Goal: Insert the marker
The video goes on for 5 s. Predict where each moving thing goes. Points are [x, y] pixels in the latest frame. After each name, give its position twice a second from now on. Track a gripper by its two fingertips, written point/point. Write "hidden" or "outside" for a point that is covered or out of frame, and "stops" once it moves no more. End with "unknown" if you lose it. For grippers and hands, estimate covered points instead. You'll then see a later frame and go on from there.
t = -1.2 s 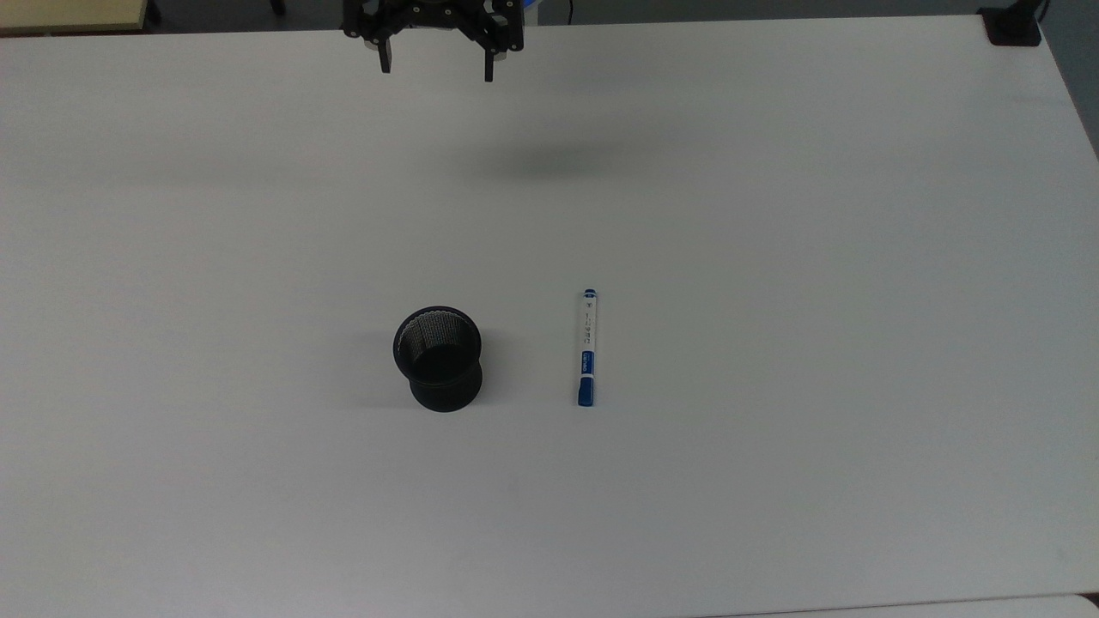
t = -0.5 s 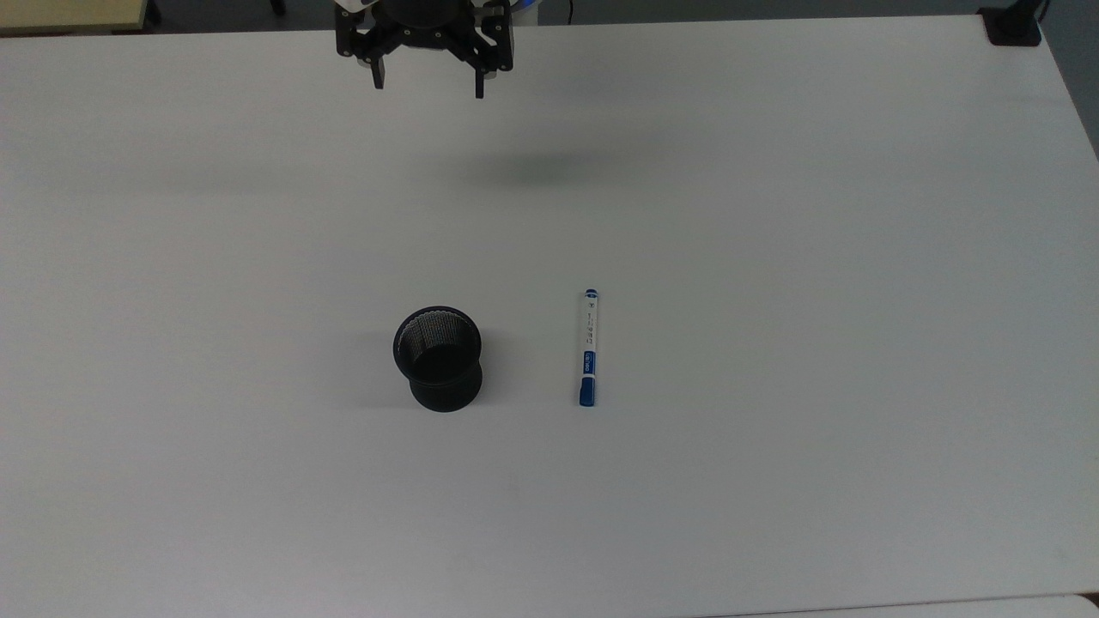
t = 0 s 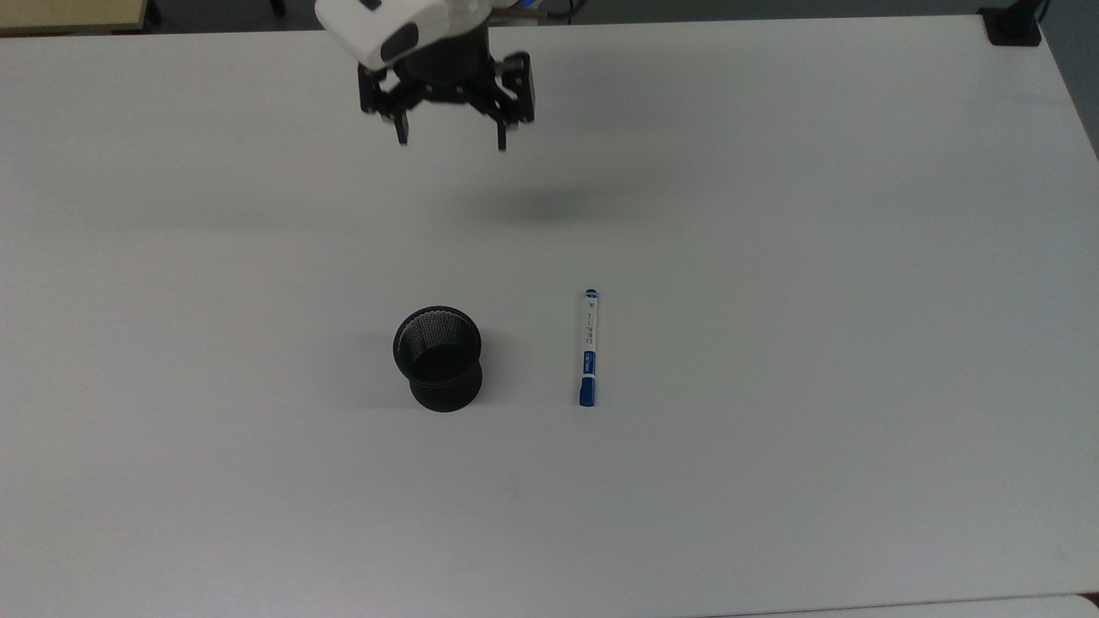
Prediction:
blue and white marker: [589, 347] [589, 347] [589, 347] [589, 347] [589, 347] [586, 347] [586, 348] [562, 337] [470, 311] [411, 327] [417, 341]
gripper: [409, 140]/[499, 146] [476, 257]/[560, 268] [509, 335]/[586, 347] [543, 365]/[610, 374] [564, 378]/[611, 385] [575, 394]/[593, 397] [574, 395]/[593, 398] [572, 394]/[588, 397] [450, 350]/[467, 355] [376, 366]/[394, 370] [393, 380]/[410, 384]

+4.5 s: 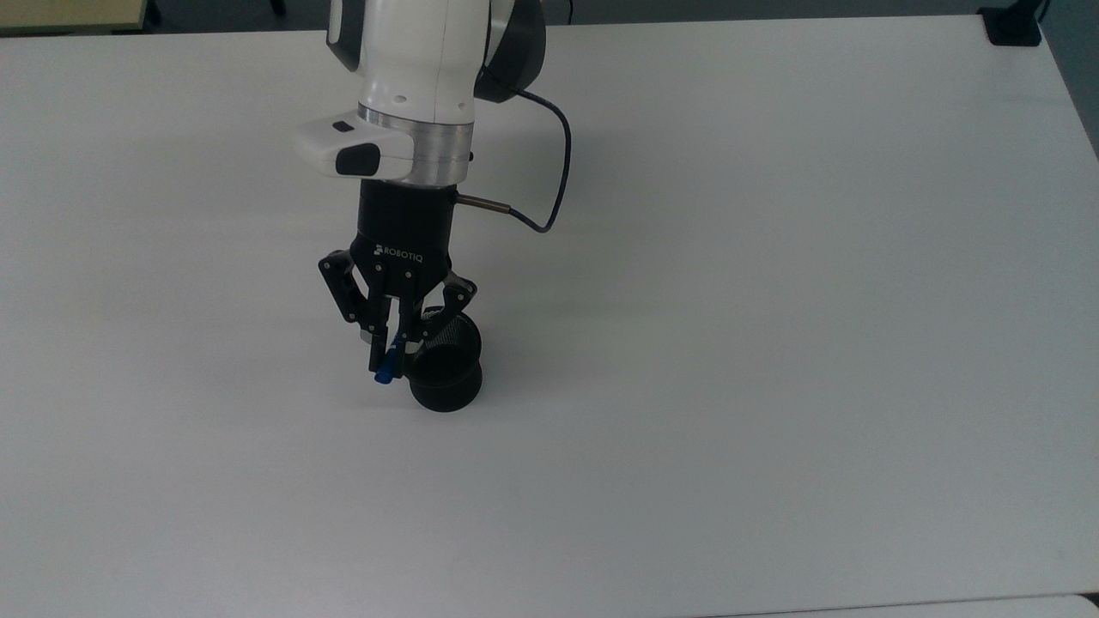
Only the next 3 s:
blue and white marker: [407, 330] [418, 343] [424, 369] [420, 373] [424, 377] [443, 377] [440, 373]
gripper: [377, 367]/[395, 371] [394, 381]/[410, 386] [401, 412]/[418, 416] [380, 414]/[398, 418] [397, 421]/[414, 425] [390, 414]/[450, 427] [426, 351]/[519, 371]

